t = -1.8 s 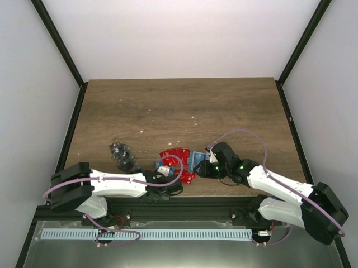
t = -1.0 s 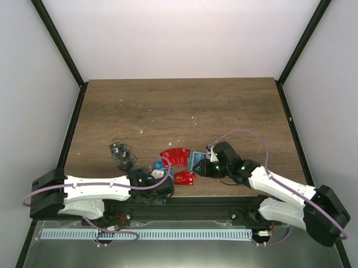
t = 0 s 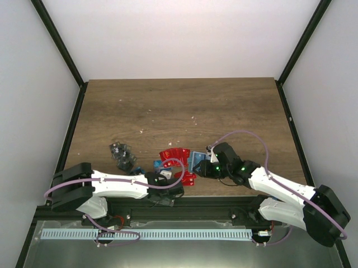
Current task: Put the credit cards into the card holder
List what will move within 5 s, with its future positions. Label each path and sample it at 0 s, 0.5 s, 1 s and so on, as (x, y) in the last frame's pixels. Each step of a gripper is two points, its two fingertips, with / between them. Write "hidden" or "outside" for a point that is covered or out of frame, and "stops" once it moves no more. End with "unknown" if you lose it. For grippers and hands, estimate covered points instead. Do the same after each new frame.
robot's left gripper: (153, 194)/(171, 198) (154, 192)/(174, 197) (159, 191)/(173, 195) (154, 194)/(167, 197) (152, 193)/(166, 196) (149, 193)/(167, 197) (153, 193)/(167, 196) (152, 193)/(164, 195) (150, 196)/(163, 198) (150, 195)/(165, 198) (146, 196)/(164, 198)

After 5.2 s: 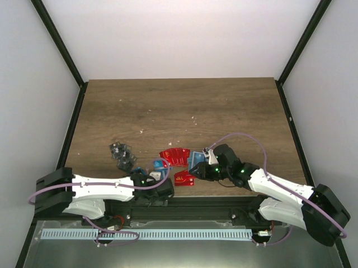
blue credit card: (162, 180) (162, 180) (162, 180) (162, 180) (162, 180) hidden hidden (190, 167) (194, 165) (199, 159) (200, 157)
robot's left gripper: (147, 198)/(165, 199) (147, 199)/(165, 200) (148, 199)/(165, 199) (151, 199)/(163, 199) (152, 196)/(164, 197) (152, 191)/(164, 192) (168, 180)/(180, 182) (177, 178)/(188, 182) (180, 177)/(192, 181) (179, 164)/(196, 172) (168, 140)/(182, 147)
robot's right gripper: (189, 172)/(194, 173) (189, 172)/(194, 173) (189, 173)/(194, 174) (190, 174)/(195, 175) (190, 174)/(195, 175) (189, 172)/(194, 172) (189, 166)/(193, 167) (186, 165)/(190, 166) (186, 166)/(186, 166) (198, 152)/(198, 152) (200, 151)/(200, 151)

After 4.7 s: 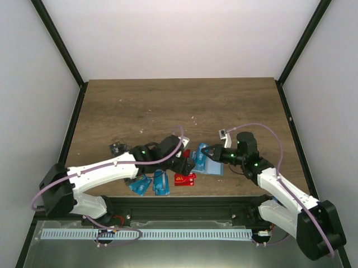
robot's left gripper: (178, 157)/(194, 165) (174, 142)/(183, 148) (186, 151)/(187, 157) (195, 160)/(196, 162) (198, 157)/(198, 157) (198, 162)/(198, 162) (201, 160)/(201, 160) (202, 159)/(202, 159) (203, 159)/(203, 159) (203, 160)/(203, 160) (203, 162)/(203, 162)
robot's right gripper: (202, 150)/(202, 150) (200, 152)/(200, 152) (201, 155)/(201, 155) (201, 156)/(201, 156) (205, 141)/(211, 140) (219, 152)/(228, 158) (221, 161)/(227, 166) (220, 163)/(225, 167) stops

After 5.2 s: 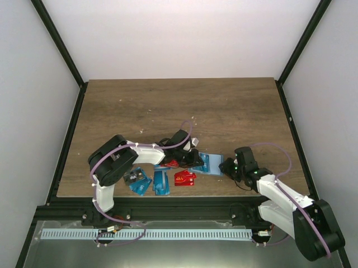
blue credit card: (201, 162) (202, 163) (207, 164) (210, 164) (213, 165) (212, 166) (211, 166) (212, 166) (216, 167) (219, 168) (219, 168)
robot's left gripper: (203, 164)/(203, 164) (205, 164)/(205, 164) (209, 164)/(209, 164) (212, 164)/(212, 164) (211, 165)/(214, 164) (203, 166)/(214, 166) (191, 155)/(204, 160) (188, 159)/(201, 164) (197, 164)/(209, 171) (185, 150)/(194, 158) (188, 153)/(196, 161)
robot's right gripper: (220, 165)/(223, 168) (220, 165)/(223, 168) (219, 166)/(223, 168) (219, 165)/(223, 168) (220, 165)/(224, 168) (221, 163)/(225, 166) (220, 163)/(226, 166) (219, 163)/(227, 169) (221, 164)/(230, 170) stops

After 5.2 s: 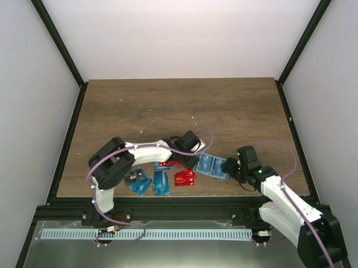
robot's left gripper: (188, 155)/(196, 163) (193, 156)/(199, 163) (202, 160)/(202, 161) (202, 158)/(202, 159) (201, 158)/(201, 158) (201, 157)/(201, 157) (202, 158)/(202, 158) (202, 158)/(202, 158) (204, 160)/(204, 160) (203, 163)/(204, 163) (201, 169)/(201, 169)
robot's right gripper: (222, 165)/(232, 172) (221, 165)/(231, 172) (221, 165)/(231, 172) (225, 165)/(236, 173) (223, 164)/(234, 173) (220, 164)/(230, 172) (214, 160)/(223, 167) (210, 157)/(219, 164) (205, 154)/(213, 161) (202, 155)/(210, 162) (202, 158)/(210, 162)

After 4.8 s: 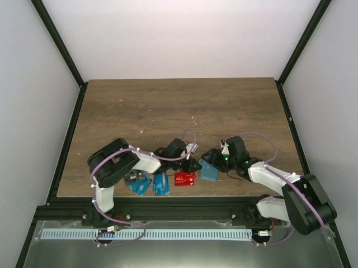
teal card holder: (209, 170) (209, 178) (209, 181) (210, 182) (210, 182) (210, 182) (209, 179) (211, 180) (210, 180) (211, 178) (213, 177)
robot's left gripper: (201, 167)/(201, 167) (202, 174)/(202, 174) (202, 174)/(202, 175) (201, 175)/(202, 175) (198, 168)/(203, 170) (204, 179)/(205, 180) (201, 180)/(201, 180) (201, 179)/(201, 179) (201, 178)/(201, 178) (202, 179)/(202, 179) (201, 181)/(201, 181)
robot's right gripper: (202, 157)/(210, 162) (200, 163)/(204, 165) (200, 167)/(202, 167) (201, 167)/(201, 167) (201, 167)/(201, 167) (201, 167)/(201, 167) (200, 166)/(200, 166) (206, 168)/(206, 168) (211, 174)/(211, 174) (212, 173)/(212, 173) (214, 171)/(214, 171)

